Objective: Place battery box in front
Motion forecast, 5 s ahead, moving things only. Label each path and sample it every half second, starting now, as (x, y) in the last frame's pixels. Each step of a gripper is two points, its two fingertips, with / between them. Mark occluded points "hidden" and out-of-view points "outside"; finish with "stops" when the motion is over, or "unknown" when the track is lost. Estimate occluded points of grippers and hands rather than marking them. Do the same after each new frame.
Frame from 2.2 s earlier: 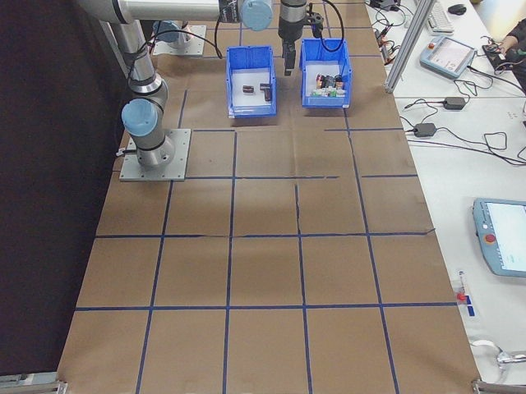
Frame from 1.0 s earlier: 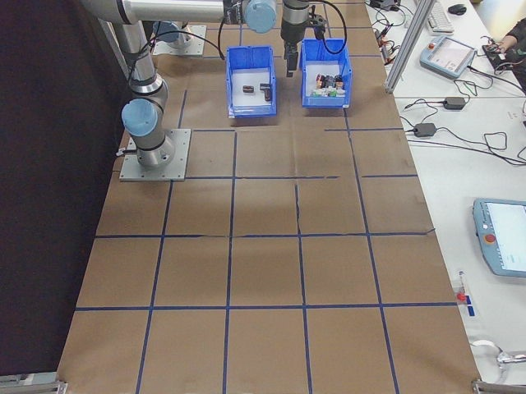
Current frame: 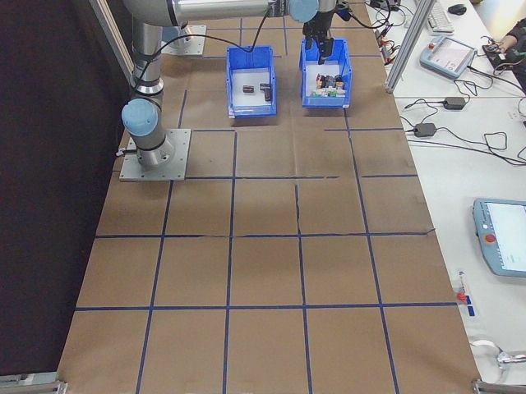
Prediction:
blue bin with dark batteries: (251, 82) (251, 82) (251, 82) (251, 82) (251, 82) (251, 82) (251, 82) (251, 83) (251, 83) (266, 72) (282, 63)
blue bin with colourful buttons: (325, 74) (325, 74) (325, 74) (325, 74) (325, 74) (325, 74) (331, 73) (338, 71) (345, 70) (358, 90) (369, 109)
robot's left gripper: outside outside/(244, 2) (217, 17)/(237, 21) (214, 39)/(234, 42) (216, 55)/(236, 58) (217, 62)/(237, 65) (221, 70)/(234, 72) (227, 75)/(228, 75) (230, 75)/(230, 75) (238, 65)/(238, 65) (261, 53)/(261, 53)
robot's right gripper: (308, 50)/(320, 64) (316, 39)/(336, 47) (305, 36)/(326, 40) (298, 45)/(318, 47) (297, 58)/(317, 58) (299, 65)/(313, 65) (308, 62)/(308, 62) (311, 58)/(311, 58) (323, 57)/(323, 57) (338, 71)/(338, 71) (343, 97)/(343, 97)

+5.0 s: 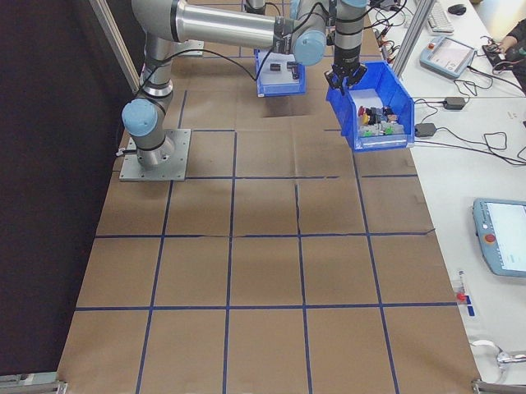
blue bin with dark batteries: (279, 63) (306, 63) (324, 65) (329, 71) (331, 75) stops
blue bin with colourful buttons: (371, 108) (348, 124) (328, 136) (313, 139) (296, 138) (279, 127) (270, 107) (266, 98) (263, 90) (260, 84) (260, 87)
robot's left gripper: (258, 54)/(258, 54) (289, 53)/(289, 53) (302, 63)/(307, 63) (307, 62)/(326, 59) (303, 42)/(323, 41) (287, 3)/(304, 10) outside outside outside stops
robot's right gripper: (343, 94)/(343, 94) (327, 116)/(327, 116) (296, 121)/(296, 121) (282, 125)/(282, 125) (271, 125)/(271, 125) (256, 112)/(256, 112) (246, 92)/(246, 92) (240, 81)/(240, 81) (239, 76)/(239, 76) (240, 75)/(240, 75) (231, 76)/(250, 73)

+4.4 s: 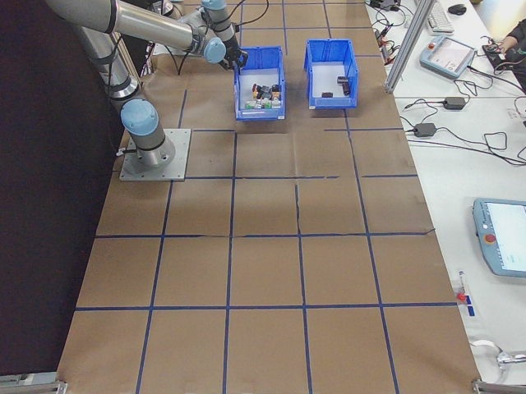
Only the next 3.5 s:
robot's right gripper: (239, 75)/(239, 75) (232, 76)/(248, 73) (232, 76)/(251, 73) (240, 66)/(261, 65) (262, 65)/(281, 71) (281, 65)/(293, 78) (292, 60)/(292, 77) (293, 58)/(292, 73)

